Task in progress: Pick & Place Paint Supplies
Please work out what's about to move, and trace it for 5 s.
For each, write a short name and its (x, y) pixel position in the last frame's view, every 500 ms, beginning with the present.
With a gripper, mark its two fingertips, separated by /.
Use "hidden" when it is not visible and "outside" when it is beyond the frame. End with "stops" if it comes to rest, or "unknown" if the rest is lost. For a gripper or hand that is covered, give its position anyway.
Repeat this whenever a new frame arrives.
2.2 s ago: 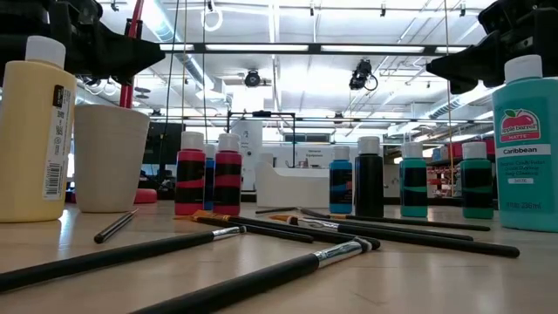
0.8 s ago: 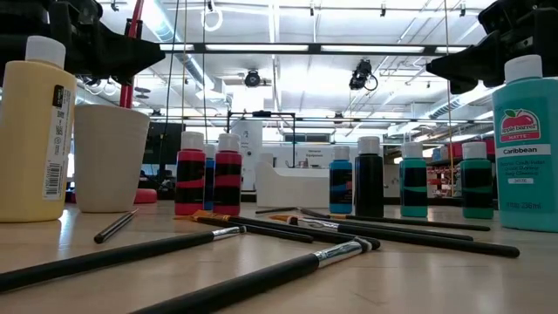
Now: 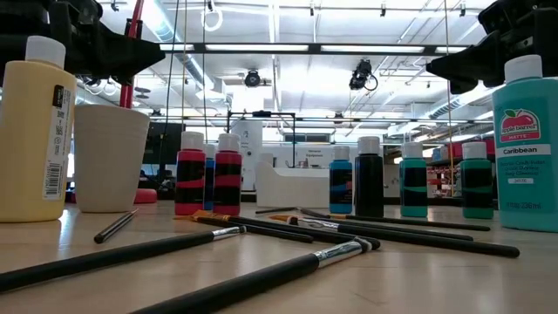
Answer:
robot's right gripper: (430, 67)/(425, 70) (430, 67)/(425, 70) (430, 67)/(425, 70) (430, 67)/(425, 70) (430, 67)/(425, 70) (429, 63)/(425, 64) (434, 35)/(429, 41) outside outside/(477, 13) (552, 24)/(487, 47) (532, 43)/(503, 53)

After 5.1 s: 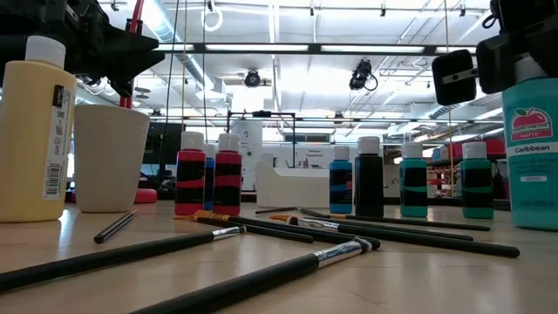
large teal paint bottle: (538, 147) (458, 48) (372, 42) (332, 123) (329, 159) (331, 165) stops
robot's left gripper: (165, 55)/(159, 44) (166, 56)/(160, 45) (166, 55)/(161, 45) (166, 56)/(161, 45) (166, 55)/(161, 45) (166, 55)/(161, 45) (165, 53)/(158, 42) (103, 6)/outside (99, 19)/outside (88, 41)/(28, 15) (96, 70)/(48, 51)
robot's right gripper: (527, 36)/(502, 45) outside outside (299, 97)/(303, 99) (305, 137)/(310, 138) (306, 140)/(313, 141) (297, 100)/(306, 102) (275, 38)/(278, 49) (271, 18)/(272, 31) (270, 3)/(271, 17) (270, 3)/(271, 17)

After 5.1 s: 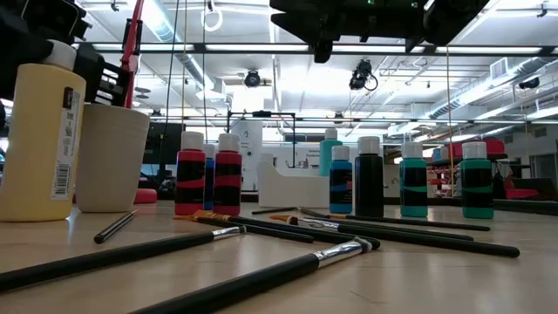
large yellow paint bottle: (43, 135) (79, 58) (219, 56) (295, 80) (305, 130) (303, 157) (302, 163) stops
robot's left gripper: (89, 60)/(50, 43) outside outside (322, 39)/(327, 34) (317, 98)/(325, 95) (310, 121)/(317, 120) (309, 125)/(317, 123) (309, 123)/(320, 121) (295, 105)/(305, 105) (285, 143)/(287, 143) (287, 158)/(287, 158)
robot's right gripper: (270, 4)/(271, 18) outside (357, 6)/(352, 17) (391, 97)/(391, 98) (393, 96)/(394, 96) (393, 96)/(393, 96) (390, 92)/(391, 92) stops

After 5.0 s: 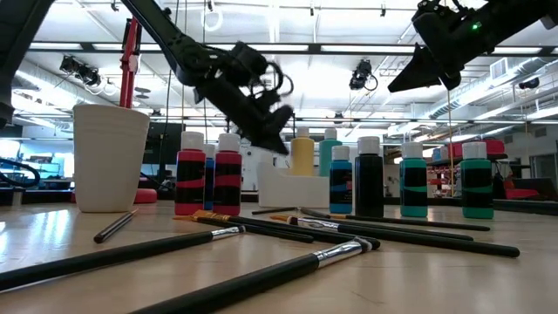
robot's left gripper: (287, 158)/(287, 158) (294, 152)/(295, 152) (292, 164)/(293, 164) (300, 163)/(300, 163) (296, 145)/(298, 145) (262, 47)/(264, 43) outside outside outside outside outside
robot's right gripper: (388, 90)/(389, 90) (388, 89)/(388, 90) (388, 90)/(388, 90) (388, 89)/(388, 89) (387, 89)/(388, 89) (384, 85)/(385, 85) (384, 85)/(384, 86) (379, 92)/(380, 93) (372, 89)/(372, 89) stops

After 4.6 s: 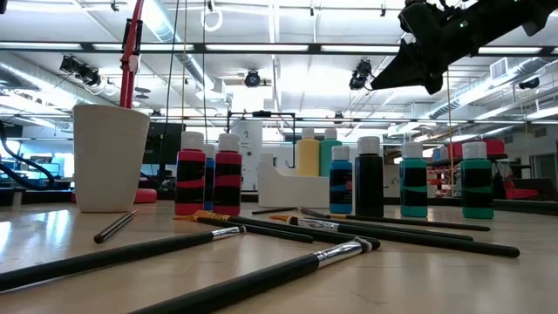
large purple paint bottle: hidden hidden hidden hidden hidden (271, 48) (276, 99) (281, 149) (282, 162) stops
robot's left gripper: outside outside outside outside outside (272, 24)/(277, 20) (275, 99)/(282, 97) (282, 133)/(290, 131) (287, 135)/(295, 135) (287, 138)/(296, 136) (289, 132)/(296, 130)
robot's right gripper: (371, 87)/(371, 87) (371, 87)/(371, 87) (371, 87)/(371, 87) (371, 87)/(371, 88) (371, 87)/(371, 88) (369, 84)/(370, 84) (369, 83)/(369, 83) (366, 78)/(366, 78) (360, 63)/(360, 64) (358, 58)/(358, 59) (358, 57)/(358, 58)

